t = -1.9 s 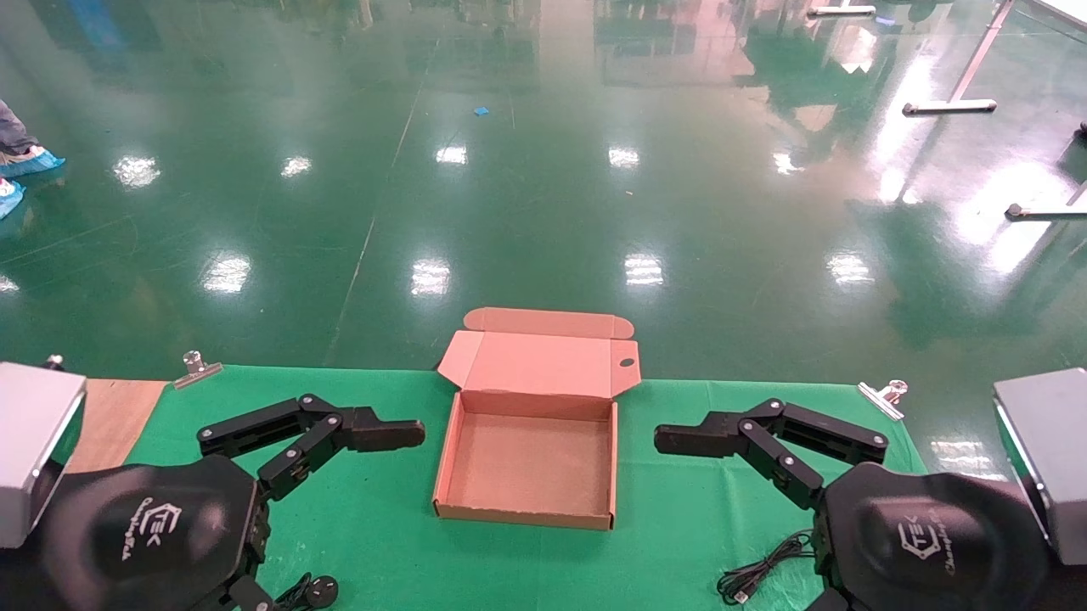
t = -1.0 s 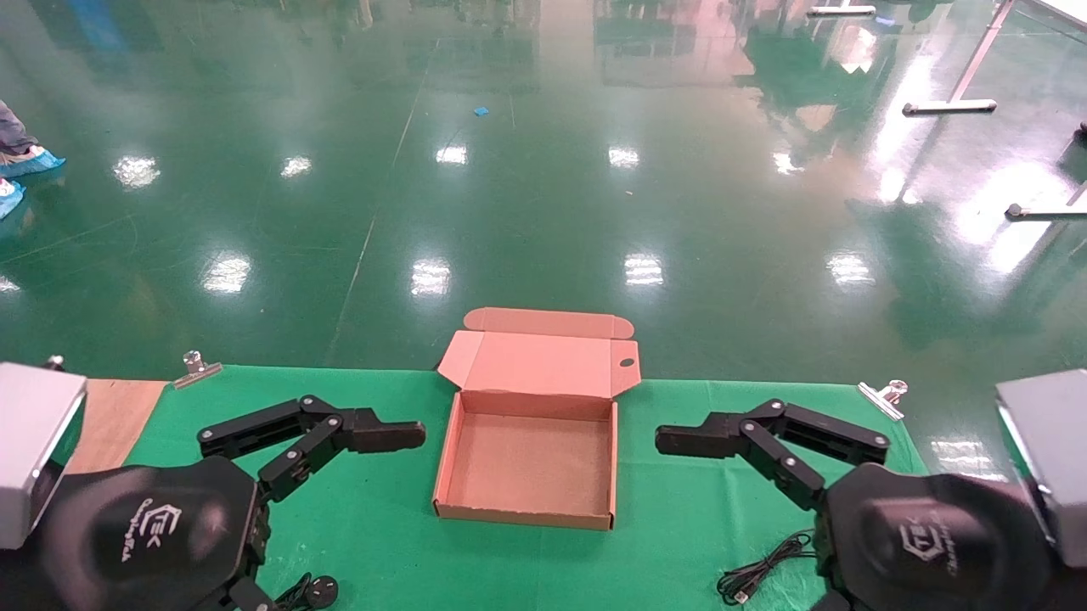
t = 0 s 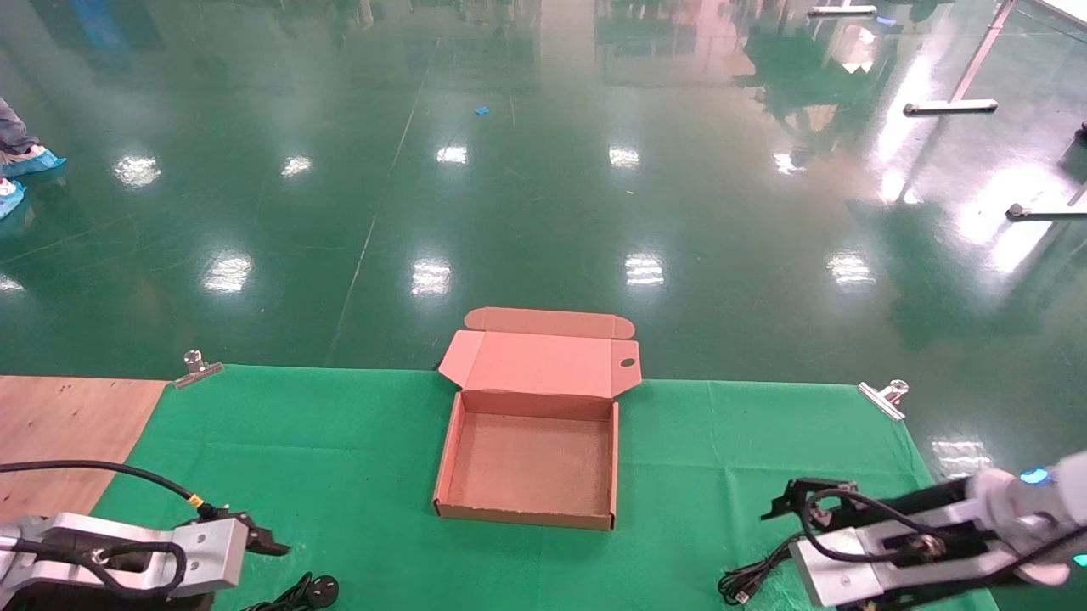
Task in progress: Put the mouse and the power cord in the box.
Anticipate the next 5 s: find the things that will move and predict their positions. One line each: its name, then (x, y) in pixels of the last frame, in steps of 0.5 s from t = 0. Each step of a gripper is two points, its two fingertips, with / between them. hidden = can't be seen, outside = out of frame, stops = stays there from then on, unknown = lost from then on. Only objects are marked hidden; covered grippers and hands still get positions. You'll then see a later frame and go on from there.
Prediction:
black power cord: (272, 608) (272, 608) (272, 608) (272, 608) (272, 608) (272, 608) (268, 606) (262, 602) (247, 546) (285, 430) (351, 363)
black wired mouse: (793, 562) (793, 562) (793, 562) (793, 562) (793, 562) (793, 562) (785, 555) (777, 557) (753, 531) (684, 447) (636, 400)
robot's left gripper: outside/(297, 558) outside/(258, 577) outside/(247, 583) outside/(239, 584) outside/(232, 595) outside/(228, 594) outside/(231, 604) outside (231, 556)/(235, 539) (302, 423)/(306, 407) (391, 335)/(396, 320)
robot's right gripper: outside/(761, 549) outside/(758, 545) (774, 609)/(740, 541) (771, 607)/(739, 539) (772, 604)/(740, 537) (768, 596)/(740, 536) (762, 579)/(744, 542) (756, 586)/(749, 573) (737, 537)/(734, 531) (676, 429)/(673, 423) (581, 360)/(579, 354)

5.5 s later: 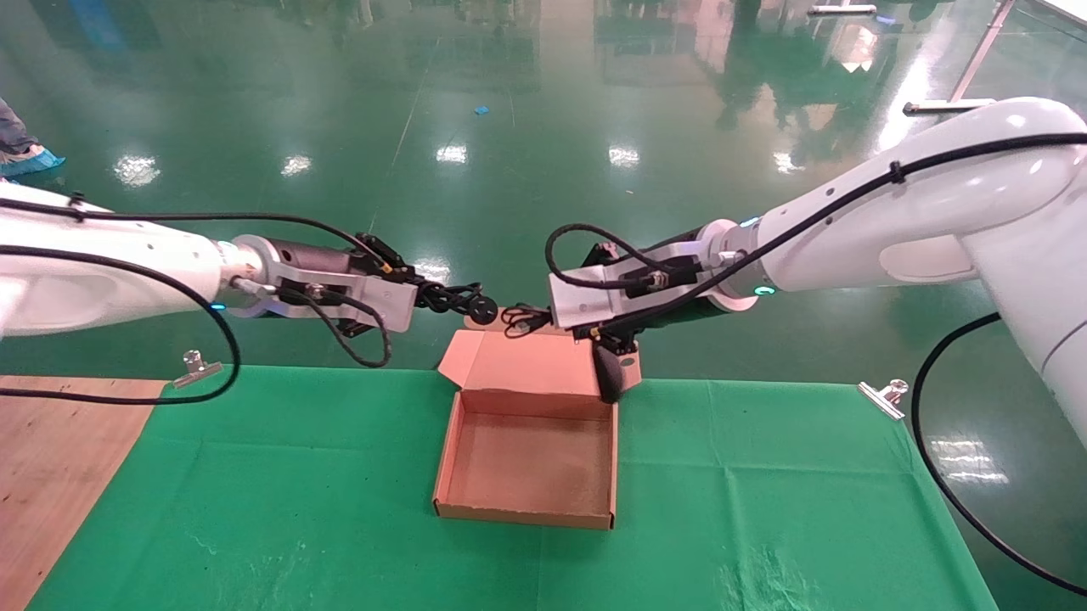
black power cord: (418, 297) (449, 306) (508, 341) (524, 416) (527, 426) (529, 437) stops
black wired mouse: (589, 353) (583, 322) (619, 356) (619, 396) (608, 392) (597, 388) (585, 390) (572, 416) (559, 441) (560, 450) (564, 451)
robot's left gripper: (409, 304)/(413, 290) (440, 309)/(444, 296) (500, 345)/(502, 332) (511, 414)/(515, 402) (518, 440)/(523, 427) (520, 444)/(525, 421) (484, 440)/(485, 390) (425, 426)/(413, 359) (409, 431)/(392, 364) stops
robot's right gripper: (565, 330)/(563, 324) (577, 309)/(576, 303) (589, 346)/(588, 340) (605, 375)/(604, 369) (614, 384)/(613, 379) (602, 380)/(600, 374) (563, 365)/(561, 359) (532, 388)/(531, 382) (530, 449)/(528, 444) (533, 470)/(532, 464) (534, 477)/(531, 460)

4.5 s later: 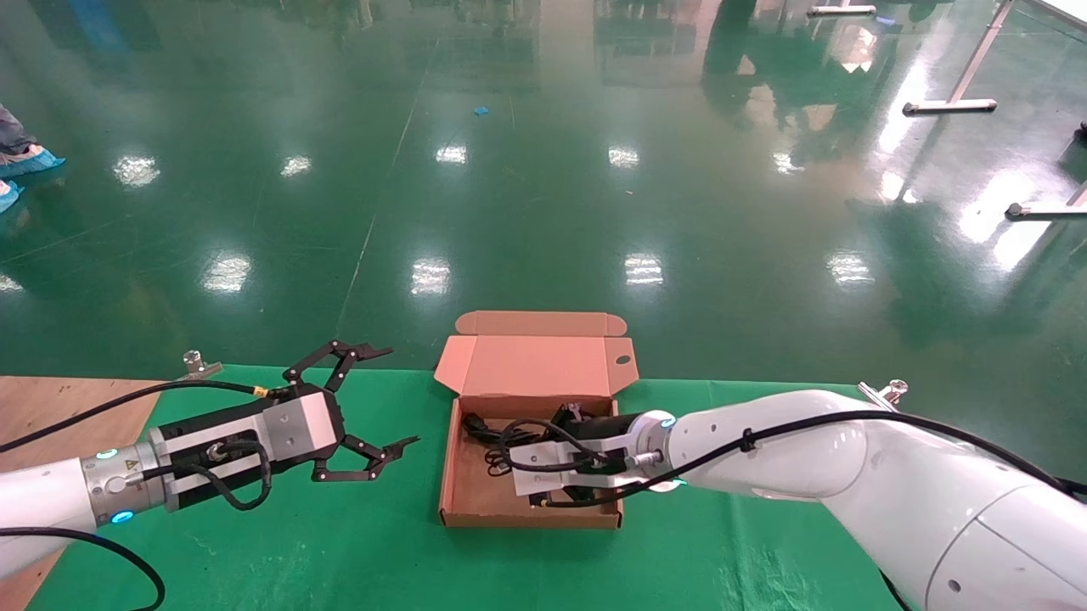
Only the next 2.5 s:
robot's left gripper: (407, 431)/(391, 364) (409, 429)/(391, 362) (416, 411)/(391, 339) (418, 407)/(389, 325) (415, 446)/(393, 345) (407, 568)/(405, 426)
robot's right gripper: (533, 470)/(532, 464) (534, 477)/(531, 460) (516, 522)/(519, 476) (510, 539)/(529, 465) (546, 539)/(570, 446) (636, 606)/(643, 466)

